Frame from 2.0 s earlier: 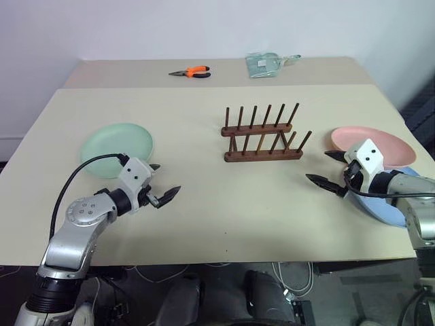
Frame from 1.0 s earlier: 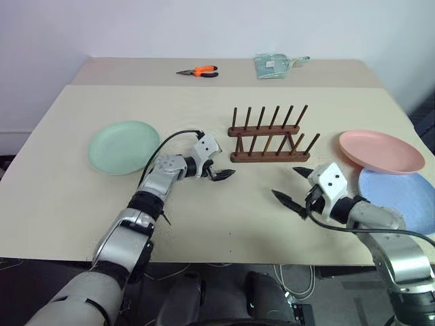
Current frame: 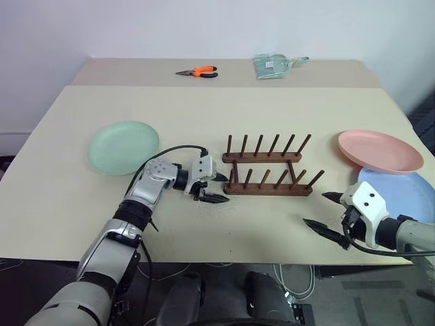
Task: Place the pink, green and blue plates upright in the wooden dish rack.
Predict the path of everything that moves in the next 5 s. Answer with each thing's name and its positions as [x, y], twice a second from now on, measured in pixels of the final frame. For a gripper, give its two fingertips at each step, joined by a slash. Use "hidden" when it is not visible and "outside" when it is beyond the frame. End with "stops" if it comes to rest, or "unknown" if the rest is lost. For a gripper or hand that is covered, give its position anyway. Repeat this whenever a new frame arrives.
wooden dish rack: [270, 170] [263, 165] [263, 153] [261, 149] [260, 145] [260, 144] [262, 144] [263, 144] [262, 144] stops
pink plate: [381, 151] [373, 147] [377, 149] [378, 146] [380, 143] [365, 128] [334, 103] [314, 99] [309, 106] [304, 114] [301, 118]
green plate: [124, 147] [117, 152] [122, 150] [120, 150] [118, 151] [118, 151] [120, 149] [122, 148] [124, 147] [125, 145] [160, 121]
blue plate: [400, 200] [393, 195] [397, 198] [396, 196] [395, 194] [395, 193] [398, 194] [400, 195] [398, 194] [396, 193] [393, 191]
left gripper: [229, 180]/[230, 200] [216, 192]/[218, 198] [240, 181]/[245, 185] [242, 177]/[247, 183] [244, 173]/[249, 181] [244, 171]/[248, 179] [241, 169]/[245, 178] [228, 167]/[232, 175] [177, 162]/[181, 170] [126, 157]/[129, 164] [124, 124]/[127, 130]
right gripper: [322, 194]/[302, 219] [304, 202]/[302, 206] [298, 172]/[294, 177] [334, 165]/[331, 171] [371, 158]/[367, 165] [370, 141]/[366, 148] [335, 117]/[330, 121] [306, 107]/[301, 112] [284, 106]/[274, 124] [262, 105]/[247, 136] [239, 107]/[225, 147]

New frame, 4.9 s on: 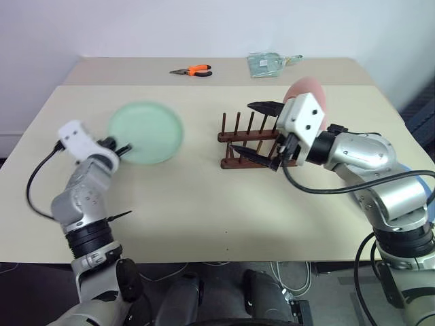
wooden dish rack: [260, 144] [256, 143] [257, 143] [257, 143] [256, 143] [257, 143] [258, 143] [257, 143] [255, 144] [252, 144] [250, 144]
pink plate: [302, 118] [295, 116] [297, 117] [296, 117] [296, 117] [299, 118] [298, 118] [296, 117] [294, 117] stops
green plate: [145, 132] [209, 80] [237, 55] [258, 58] [264, 93] [267, 115] [266, 119] [264, 120] [262, 120] [260, 120] [258, 120]
blue plate: [394, 192] [388, 188] [390, 189] [390, 189] [389, 189] [391, 189] [390, 188] [355, 157] [268, 82] [219, 66] [226, 114]
left gripper: [111, 139]/[114, 145] [158, 82]/[162, 88] [133, 98]/[150, 102] [172, 147]/[187, 156] [198, 163]/[210, 174] [202, 162]/[214, 174] [212, 161]/[223, 174] [213, 162]/[224, 175] [205, 164]/[216, 176] [197, 168]/[209, 179] [197, 168]/[209, 179]
right gripper: [247, 105]/[229, 145] [222, 110]/[218, 145] [244, 91]/[239, 107] [259, 79]/[255, 81] [264, 94]/[259, 96] [321, 51]/[294, 72] [349, 135]/[325, 151] [327, 154]/[314, 159] [258, 59]/[250, 62] [219, 38]/[214, 40] [224, 67]/[219, 69]

